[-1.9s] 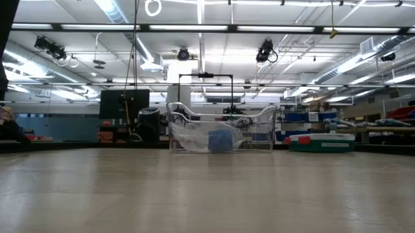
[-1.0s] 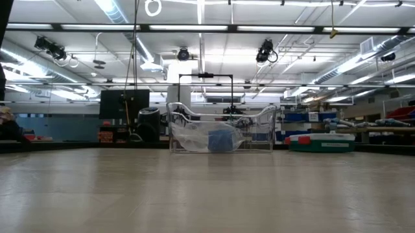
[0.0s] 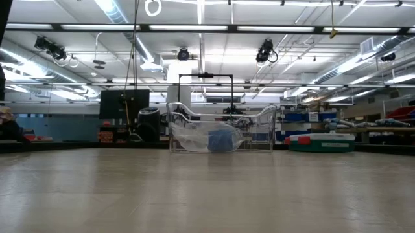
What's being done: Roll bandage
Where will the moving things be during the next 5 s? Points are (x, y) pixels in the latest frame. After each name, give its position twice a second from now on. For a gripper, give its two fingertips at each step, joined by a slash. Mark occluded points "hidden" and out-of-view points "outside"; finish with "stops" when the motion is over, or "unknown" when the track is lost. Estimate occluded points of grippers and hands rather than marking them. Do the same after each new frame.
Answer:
green bandage roll: hidden hidden hidden hidden hidden hidden hidden hidden hidden (136, 27) (117, 76)

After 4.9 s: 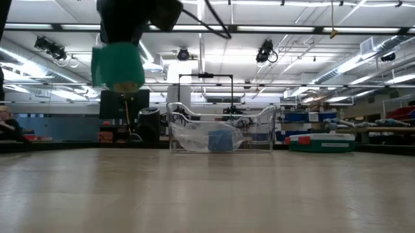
green bandage roll: (119, 67) (107, 109) (97, 142) stops
left gripper: (119, 49)/(123, 54) (108, 91)/(112, 94) (96, 119)/(101, 121) (155, 51)/(158, 49) outside outside outside outside outside (166, 8)/(160, 0) (185, 41)/(187, 30)
right gripper: outside outside outside outside outside outside outside (185, 31)/(184, 28) (187, 28)/(187, 25) (184, 21)/(184, 19) (219, 72)/(217, 69)

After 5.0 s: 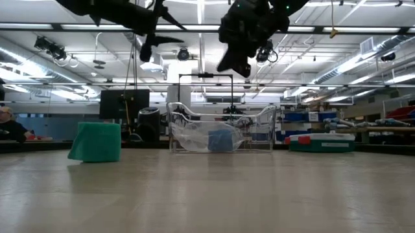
left gripper: (185, 41)/(187, 30) (189, 36)/(190, 24) (191, 32)/(193, 20) (189, 30)/(194, 19) (189, 24)/(192, 12) (189, 17)/(190, 5) (189, 5)/(186, 0) outside outside outside outside
right gripper: (219, 72)/(217, 69) (211, 97)/(207, 91) (207, 117)/(203, 111) (208, 129)/(205, 127) outside outside outside outside outside outside outside

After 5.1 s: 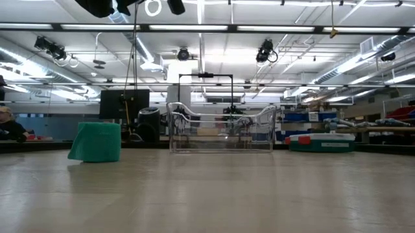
blue bandage roll: hidden hidden hidden hidden hidden hidden hidden hidden hidden (206, 32) (203, 41)
clear plastic zip bag: hidden hidden hidden hidden hidden hidden hidden hidden hidden (221, 17) (220, 25)

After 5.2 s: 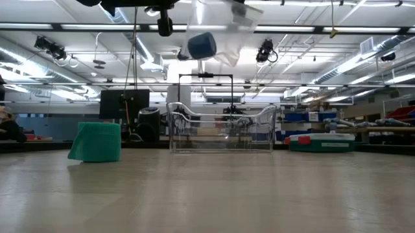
blue bandage roll: (202, 46) (206, 42) (204, 50) (195, 53) (194, 53) (193, 54) (192, 54) (190, 54) (192, 54) (196, 57) (194, 60)
clear plastic zip bag: (220, 30) (223, 29) (223, 32) (216, 36) (214, 37) (212, 37) (210, 36) (209, 36) (209, 36) (211, 38) (214, 40)
right gripper: outside (206, 1)/(206, 0) (205, 2)/(205, 0) (209, 5)/(209, 1) (218, 8)/(218, 4) (227, 12)/(227, 6) (238, 16)/(237, 5) (251, 21)/(246, 3) (250, 20)/(244, 8) (238, 13)/(237, 8) (234, 10)/(234, 5)

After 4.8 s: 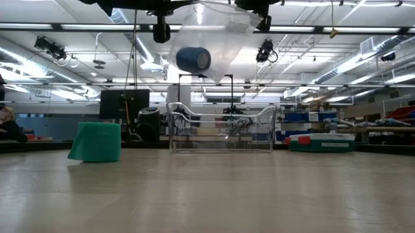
blue bandage roll: (193, 60) (195, 61) (191, 59) (199, 74) (206, 89) (214, 104) (210, 106) (216, 104) (215, 107) (223, 115) (211, 109)
clear plastic zip bag: (213, 39) (215, 41) (211, 39) (215, 52) (219, 65) (222, 78) (216, 80) (218, 78) (217, 81) (228, 88) (218, 83)
left gripper: (200, 2)/(200, 1) (200, 2)/(200, 1) (202, 1)/(202, 0) (202, 8)/(202, 4) (202, 16)/(202, 7) (202, 23)/(202, 11) (203, 39)/(204, 31) (201, 43)/(203, 36) (198, 44)/(200, 40) (204, 34)/(206, 30) (207, 43)/(209, 32)
right gripper: (236, 8)/(235, 3) (232, 14)/(233, 10) (222, 20)/(220, 16) (222, 30)/(220, 25) (223, 39)/(221, 34) (223, 49)/(222, 43) (214, 51)/(213, 46) (211, 47)/(209, 42) (212, 50)/(211, 45) (221, 58)/(220, 52) (215, 52)/(214, 47)

